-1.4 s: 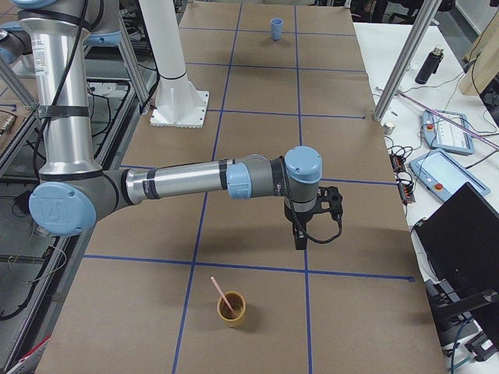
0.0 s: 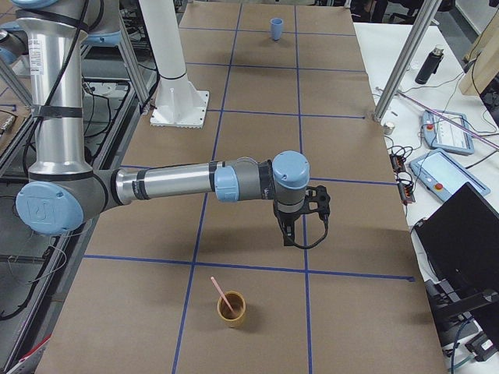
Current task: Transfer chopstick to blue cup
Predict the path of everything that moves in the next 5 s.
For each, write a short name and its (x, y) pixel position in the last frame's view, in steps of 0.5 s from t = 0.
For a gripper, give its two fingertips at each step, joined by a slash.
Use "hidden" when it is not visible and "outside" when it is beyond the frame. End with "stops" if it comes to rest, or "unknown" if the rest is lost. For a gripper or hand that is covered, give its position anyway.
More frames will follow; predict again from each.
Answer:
blue cup: (276, 29) (276, 29) (276, 29) (276, 29) (276, 29) (276, 29) (281, 32) (287, 36) (293, 39) (291, 60) (287, 83)
robot's left gripper: outside/(276, 5) (278, 3)/(275, 11) (279, 10)/(276, 17) (278, 12)/(275, 19) (280, 15)/(278, 22) (279, 18)/(277, 25) (277, 20)/(275, 27) (277, 28)/(276, 30) (290, 35)/(290, 35) (288, 63)/(288, 64) (285, 80)/(285, 81)

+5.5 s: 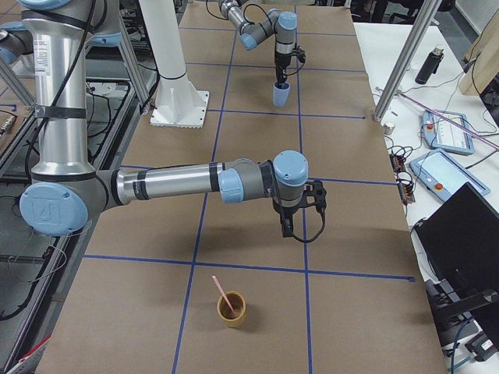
blue cup: (281, 94) (278, 101) stops
robot's left gripper: (278, 91)/(278, 91) (275, 98)/(276, 98) (276, 99)/(276, 99) (274, 92)/(276, 99) (278, 71)/(281, 78) (283, 62)/(287, 69) stops
robot's right gripper: (283, 206)/(286, 232) (283, 206)/(286, 232) (283, 206)/(286, 232) (283, 206)/(286, 232) (279, 219)/(279, 247) (235, 251)/(226, 281) (221, 274)/(210, 301) (220, 281)/(212, 298) (221, 277)/(212, 294) (218, 282)/(215, 288) (219, 284)/(218, 287)

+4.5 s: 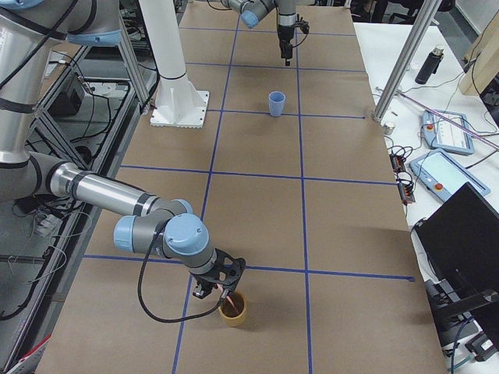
pink chopstick: (227, 297) (229, 289) (231, 281) (238, 266) (265, 218) (293, 170) (288, 115) (282, 74) (279, 76) (275, 79) (271, 90)
yellow-brown cup: (233, 309) (237, 307) (241, 306) stops
robot's left gripper: (283, 61)/(287, 68) (283, 61)/(287, 69) (282, 62)/(286, 69) (282, 62)/(286, 69) (283, 60)/(287, 66) (289, 49)/(293, 56) (297, 34)/(298, 41) (302, 24)/(301, 31) stops
robot's right gripper: (218, 282)/(215, 288) (219, 284)/(218, 287) (221, 280)/(220, 283) (215, 256)/(213, 259) (232, 225)/(231, 228) (281, 154)/(281, 157) (283, 86)/(281, 88) (276, 55)/(275, 56) (273, 56)/(272, 58) (270, 64)/(269, 66) (277, 59)/(268, 69)

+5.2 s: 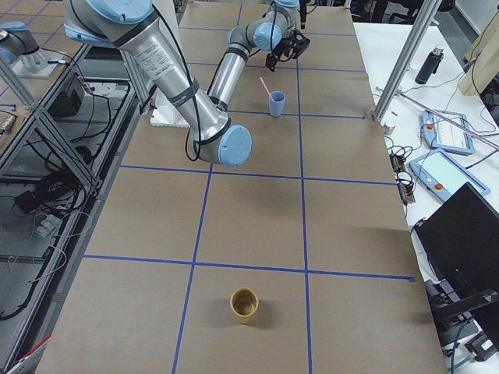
robot's left gripper: (302, 25)/(302, 32) (302, 24)/(302, 32) (302, 23)/(302, 30) (302, 18)/(301, 26) (302, 10)/(298, 17) (297, 5)/(293, 12) stops
robot's right gripper: (285, 60)/(272, 72) (296, 94)/(283, 109) (296, 161)/(291, 181) (297, 201)/(299, 226) (296, 202)/(299, 227) (299, 206)/(301, 231) (298, 205)/(300, 230) (292, 202)/(293, 229) (294, 201)/(294, 228) (295, 197)/(296, 224) (295, 197)/(296, 223)

